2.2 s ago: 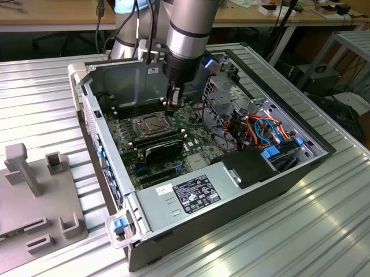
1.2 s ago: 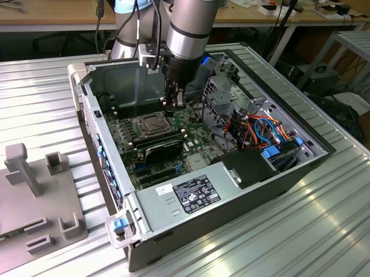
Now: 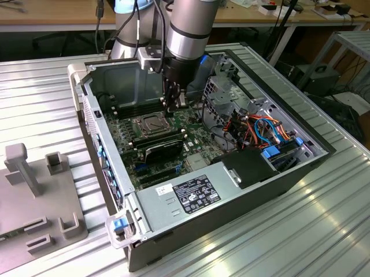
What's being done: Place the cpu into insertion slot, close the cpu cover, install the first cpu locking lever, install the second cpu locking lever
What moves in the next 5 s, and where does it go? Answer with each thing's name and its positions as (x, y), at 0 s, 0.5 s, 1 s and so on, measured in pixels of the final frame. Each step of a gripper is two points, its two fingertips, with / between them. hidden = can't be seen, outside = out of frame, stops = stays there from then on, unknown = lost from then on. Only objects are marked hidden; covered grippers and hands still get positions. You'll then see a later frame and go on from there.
gripper: (168, 115)/(168, 115) (168, 115)/(168, 115) (169, 113)/(169, 113) (169, 113)/(169, 113) (168, 114)/(168, 114) (168, 116)/(168, 116) (168, 116)/(168, 116) (168, 116)/(168, 116) (160, 119)/(160, 120) (153, 123)/(153, 123) (146, 129)/(146, 130)

